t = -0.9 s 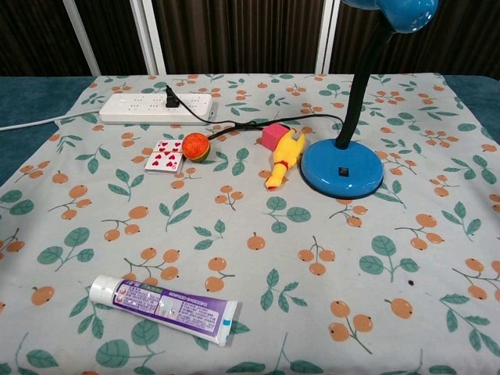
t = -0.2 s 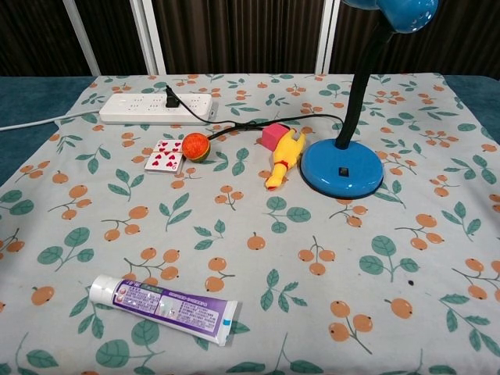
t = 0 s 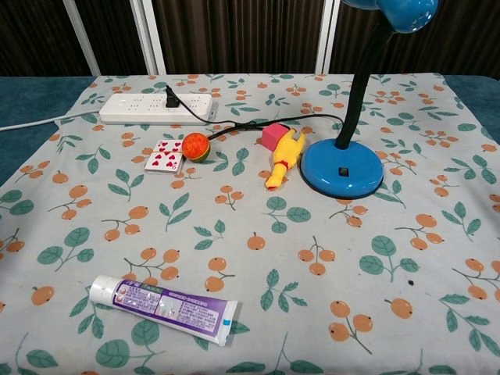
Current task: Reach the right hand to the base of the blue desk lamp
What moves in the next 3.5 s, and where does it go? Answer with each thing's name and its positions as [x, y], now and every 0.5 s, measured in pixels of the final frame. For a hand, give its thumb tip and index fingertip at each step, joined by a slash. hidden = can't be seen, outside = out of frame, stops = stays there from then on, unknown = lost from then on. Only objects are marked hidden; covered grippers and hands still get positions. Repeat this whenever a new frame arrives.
right robot hand: outside outside outside [430, 202]/[388, 142] [382, 203]/[346, 158] [377, 212]/[342, 173] [377, 215]/[342, 173] [389, 207]/[353, 166]

